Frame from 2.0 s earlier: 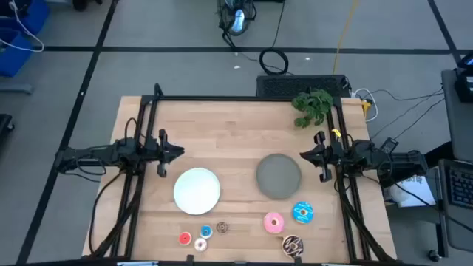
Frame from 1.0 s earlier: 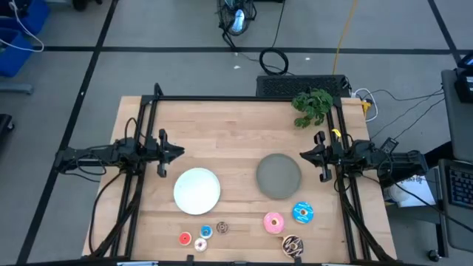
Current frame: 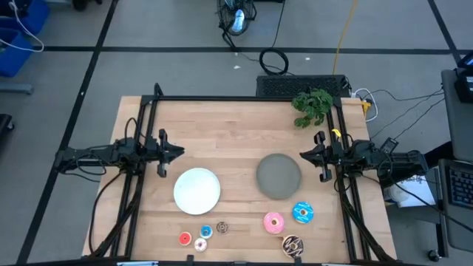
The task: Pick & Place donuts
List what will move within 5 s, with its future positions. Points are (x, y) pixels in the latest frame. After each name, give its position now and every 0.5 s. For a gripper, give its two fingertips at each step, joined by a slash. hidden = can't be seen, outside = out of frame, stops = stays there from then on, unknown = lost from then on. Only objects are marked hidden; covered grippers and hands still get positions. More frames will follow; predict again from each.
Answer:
robot's left gripper: (185, 149)/(185, 152) (185, 149)/(185, 152) (185, 149)/(185, 152) (185, 149)/(185, 152) (185, 149)/(185, 152) (185, 149)/(185, 152) (185, 149)/(185, 152) (182, 148)/(181, 150) (193, 159)/(194, 162) (187, 205)/(187, 208) (189, 232)/(189, 235)

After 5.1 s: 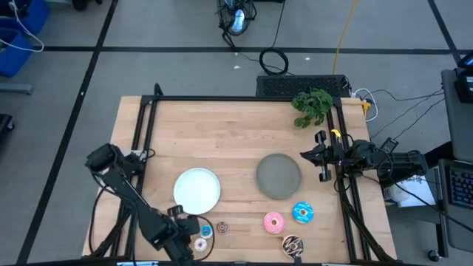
small red donut: hidden hidden (185, 239) (185, 239) (185, 239) (185, 239) (185, 238) (188, 236) (193, 213) hidden hidden
robot's left gripper: (188, 232)/(189, 237) (187, 232)/(189, 250) (187, 230)/(189, 248) (186, 228)/(187, 248) (184, 229)/(185, 248) (186, 228)/(186, 248) (185, 232)/(186, 245) (188, 231)/(189, 242) (196, 207)/(196, 217) (196, 181)/(198, 193) (204, 179)/(205, 190)

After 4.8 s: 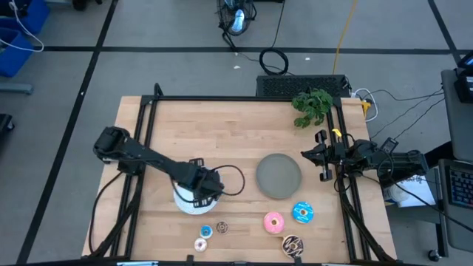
robot's left gripper: (203, 178)/(204, 189) (204, 180)/(204, 191) (204, 179)/(205, 192) (204, 174)/(206, 193) (209, 206)/(209, 211) (216, 224)/(216, 224) (225, 230)/(225, 230) (226, 221)/(225, 231) (226, 221)/(221, 239) stops

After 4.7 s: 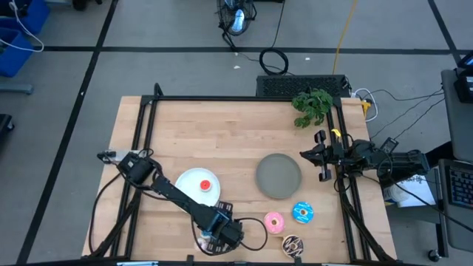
robot's left gripper: (228, 222)/(223, 238) (224, 225)/(222, 234) (219, 211)/(218, 221) (192, 183)/(194, 193) (194, 187)/(195, 197) (193, 185)/(195, 193) (193, 187)/(195, 195) (192, 187)/(194, 195) (192, 185)/(196, 199) (195, 187)/(198, 202) (199, 204)/(199, 204)

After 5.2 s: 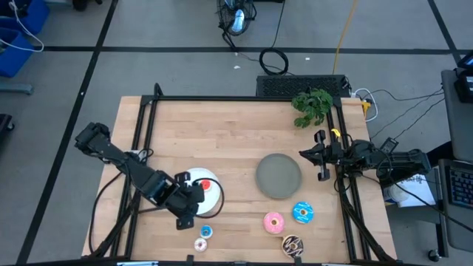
robot's left gripper: (197, 204)/(197, 205) (198, 221)/(198, 221) (203, 242)/(203, 242) (205, 240)/(205, 241) (201, 242)/(204, 253) (196, 235)/(204, 255) (199, 231)/(204, 251) (198, 234)/(204, 254) (199, 235)/(204, 255) (200, 238)/(202, 251) (201, 242)/(202, 250)

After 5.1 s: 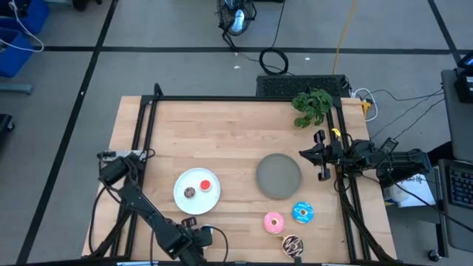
robot's left gripper: (201, 242)/(203, 250) (196, 220)/(198, 228) (196, 196)/(198, 203) (204, 194)/(205, 201) (201, 197)/(202, 204) (201, 198)/(203, 205) (202, 193)/(204, 209) (208, 194)/(211, 210) (208, 221)/(208, 223) (208, 228)/(208, 228) (212, 229)/(212, 238)

